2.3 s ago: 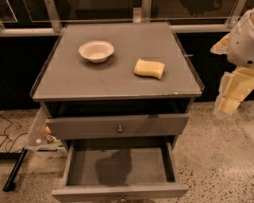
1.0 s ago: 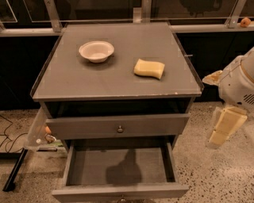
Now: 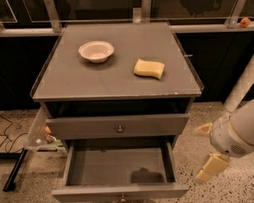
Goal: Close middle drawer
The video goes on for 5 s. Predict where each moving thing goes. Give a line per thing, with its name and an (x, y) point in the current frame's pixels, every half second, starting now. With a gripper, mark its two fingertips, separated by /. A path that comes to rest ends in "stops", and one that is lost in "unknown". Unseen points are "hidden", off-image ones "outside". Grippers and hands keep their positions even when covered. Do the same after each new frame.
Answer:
robot gripper with yellow fingers: (194, 132)/(198, 180) (187, 153)/(187, 177) (180, 161)/(179, 169) (178, 161)/(177, 167) (175, 161)/(175, 165) (172, 166)/(172, 169) (170, 170)/(170, 173) (169, 174)/(169, 177) (168, 183)/(168, 186) (167, 192)/(168, 195) (166, 197)/(167, 198)

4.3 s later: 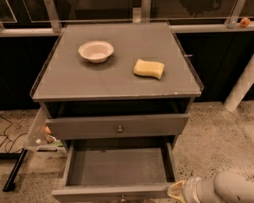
gray wooden drawer with metal knob: (121, 169) (121, 169) (121, 169) (121, 169) (121, 169) (121, 169) (121, 169) (121, 167) (121, 160) (121, 154) (120, 148)
robot gripper with yellow fingers: (167, 190)/(168, 193) (167, 195)/(167, 197) (166, 200)/(166, 201) (163, 201)/(163, 201) (157, 200)/(158, 201) (154, 197)/(154, 200) (154, 196)/(154, 200) (154, 192)/(153, 200) (155, 181)/(151, 201) (155, 169)/(149, 201) (150, 160)/(146, 180)

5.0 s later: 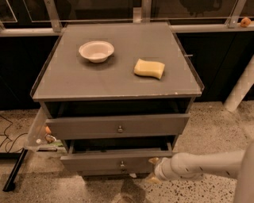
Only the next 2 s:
gray wooden drawer with metal knob: (120, 148) (120, 142) stops
robot gripper with yellow fingers: (150, 160)/(146, 180) (146, 152)/(145, 162) (146, 149)/(145, 161) (146, 149)/(145, 168) (147, 149)/(145, 176)

